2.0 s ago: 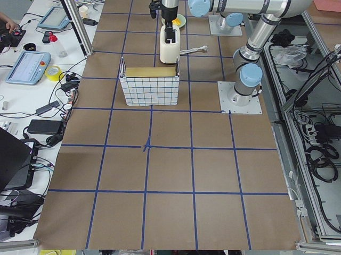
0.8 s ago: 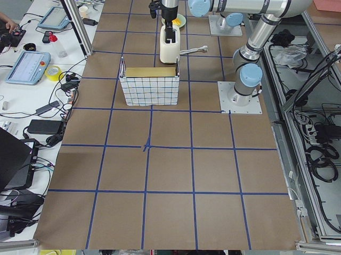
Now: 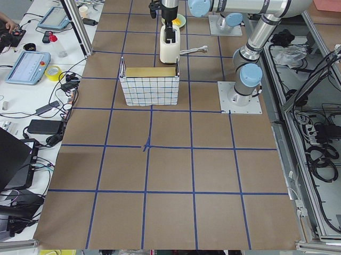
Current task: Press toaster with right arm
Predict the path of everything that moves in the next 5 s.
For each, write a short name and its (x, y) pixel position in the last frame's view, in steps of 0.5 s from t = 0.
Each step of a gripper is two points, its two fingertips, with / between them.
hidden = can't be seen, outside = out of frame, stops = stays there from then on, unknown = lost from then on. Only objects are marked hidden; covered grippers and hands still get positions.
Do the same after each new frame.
robot's right gripper: (167, 1)/(167, 1) (167, 14)/(167, 14) (167, 22)/(167, 22) (168, 23)/(168, 23) (169, 25)/(169, 25) (169, 27)/(169, 26) (169, 29)/(169, 29) (170, 30)/(170, 30) (170, 30)/(170, 30) (169, 28)/(169, 28) (163, 11)/(163, 11)

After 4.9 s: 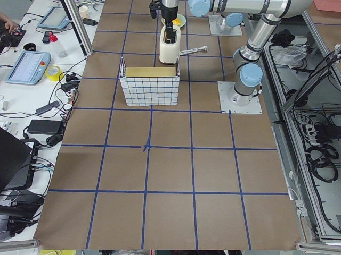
robot's right gripper: (164, 16)/(164, 16) outside outside outside outside outside outside outside outside stops

